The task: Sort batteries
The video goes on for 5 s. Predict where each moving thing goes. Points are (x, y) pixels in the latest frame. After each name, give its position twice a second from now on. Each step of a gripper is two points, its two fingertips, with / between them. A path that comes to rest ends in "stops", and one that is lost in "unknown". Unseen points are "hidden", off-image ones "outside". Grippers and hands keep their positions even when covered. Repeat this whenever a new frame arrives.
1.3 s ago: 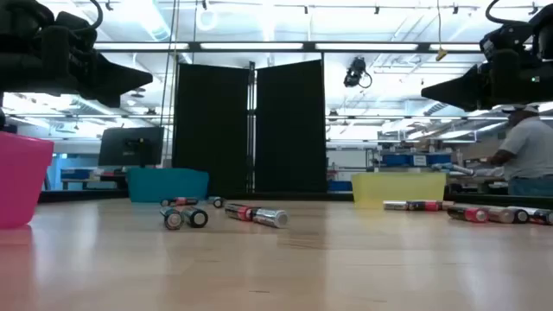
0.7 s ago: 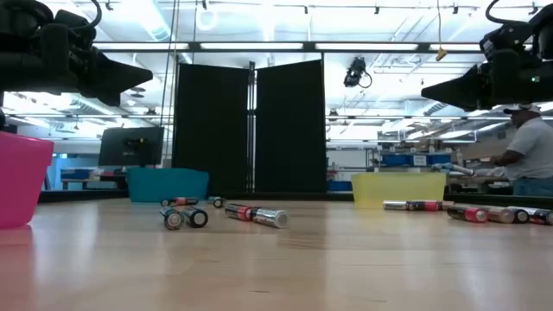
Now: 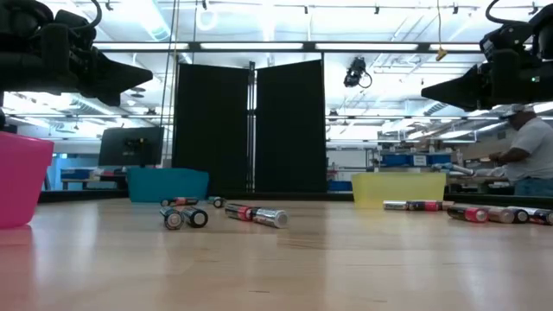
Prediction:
robot's left gripper: (152, 78)/(152, 77) (152, 78)/(152, 77) (149, 46)/(149, 46) (144, 27)/(143, 26) (157, 62)/(156, 61) (186, 58)/(186, 58) (196, 54)/(195, 54) (194, 51)/(194, 50) (195, 56)/(194, 54) (189, 81)/(188, 79) (179, 130)/(179, 129)

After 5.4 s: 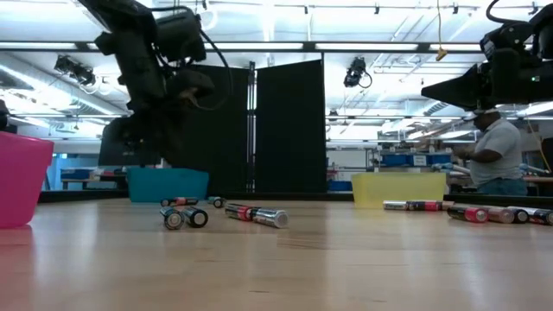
red and black battery: (174, 202) (178, 202) (181, 202) (178, 202) (171, 202) (169, 202) (167, 202) (207, 173) (288, 120) (329, 94) (323, 96)
robot's left gripper: (170, 164)/(177, 160) (159, 193)/(177, 188) (163, 202)/(182, 199) (161, 202)/(176, 200) (153, 203)/(167, 202) (151, 206)/(164, 206) (147, 212)/(151, 212) (187, 185)/(189, 184) (304, 122)/(305, 119) (330, 103)/(331, 100) (325, 104)/(325, 101)
robot's right gripper: (421, 92)/(421, 93) (421, 92)/(421, 93) (421, 92)/(421, 93) (421, 92)/(421, 93) (421, 92)/(421, 93) (421, 92)/(421, 93) (421, 92)/(421, 93) (421, 92)/(421, 93) (421, 92)/(421, 93) (421, 91)/(421, 92) (423, 66)/(423, 68)

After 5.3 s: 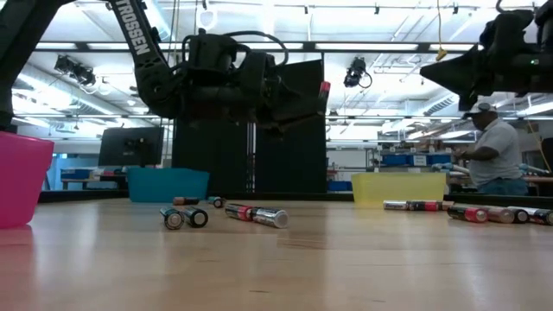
red and black battery: (323, 98) (326, 90) (325, 86) (325, 79) (326, 72) (327, 68) (336, 60) hidden hidden hidden hidden
robot's left gripper: (325, 107)/(325, 104) (327, 100)/(327, 97) (327, 98)/(327, 95) (329, 84)/(328, 81) (330, 76)/(329, 73) (333, 72)/(333, 69) (334, 76)/(332, 66) (321, 83)/(319, 75) stops
robot's right gripper: (418, 72)/(418, 73) (403, 64)/(402, 66) (353, 62)/(353, 70) (320, 51)/(322, 63) (321, 53)/(323, 64) (321, 55)/(322, 59) (327, 45)/(328, 50) (362, 115)/(365, 116) (381, 170)/(384, 169) (391, 194)/(394, 194) (383, 194)/(390, 193)

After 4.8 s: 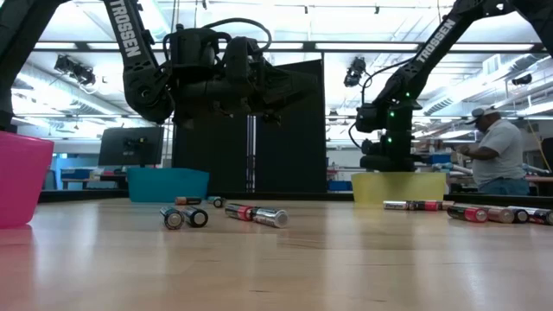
silver battery: (425, 205) (425, 205) (425, 205) (425, 205) (425, 205) (426, 205) (423, 198) (387, 145) (346, 79) (333, 48) (333, 40)
robot's left gripper: (318, 86)/(316, 78) (318, 86)/(316, 78) (318, 86)/(316, 78) (317, 84)/(313, 75) (316, 85)/(311, 76) (316, 90)/(311, 81) (316, 90)/(311, 82) (316, 90)/(311, 81) (320, 85)/(317, 75) (330, 62)/(325, 42) (339, 42)/(334, 23)
robot's right gripper: (389, 196)/(395, 195) (381, 182)/(384, 181) (379, 148)/(379, 148) (396, 149)/(396, 149) (409, 185)/(412, 185) (417, 205)/(420, 204) (416, 209)/(417, 208) (373, 145)/(375, 145) (330, 60)/(331, 62) (321, 26)/(322, 30) (319, 18)/(320, 22)

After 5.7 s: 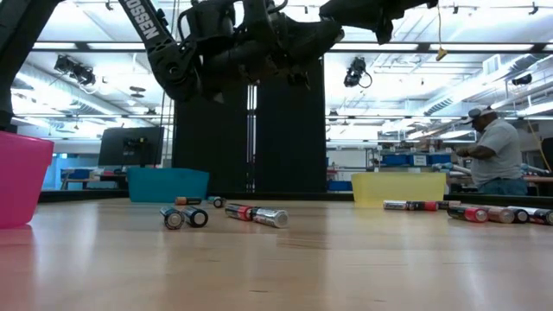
silver battery: (332, 28) (331, 44) (240, 45) (121, 72) hidden hidden hidden hidden hidden hidden hidden
robot's left gripper: (342, 27)/(341, 23) (337, 51)/(336, 46) (237, 62)/(234, 57) (76, 82)/(69, 75) outside outside outside outside outside (14, 110)/(12, 109) (194, 100)/(193, 100)
robot's right gripper: (319, 15)/(320, 20) outside/(332, 7) (337, 33)/(337, 33) (324, 62)/(325, 62) (323, 65)/(323, 65) (322, 64)/(322, 64) (322, 64)/(323, 64) (323, 65)/(323, 65) (323, 65)/(323, 66) (349, 81)/(349, 82) (427, 114)/(425, 116)

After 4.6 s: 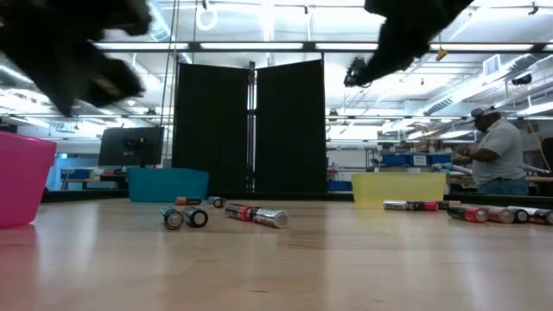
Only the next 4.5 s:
robot's left gripper: (71, 114)/(70, 114) (205, 94)/(205, 93) (206, 96)/(206, 96) stops
robot's right gripper: (359, 86)/(359, 86) (446, 116)/(441, 120) (521, 176)/(486, 175) (534, 197)/(489, 190) (533, 195)/(486, 188) (533, 193)/(524, 192) (544, 194)/(508, 191) (545, 195)/(484, 189) (532, 205)/(475, 195) (539, 221)/(480, 206)

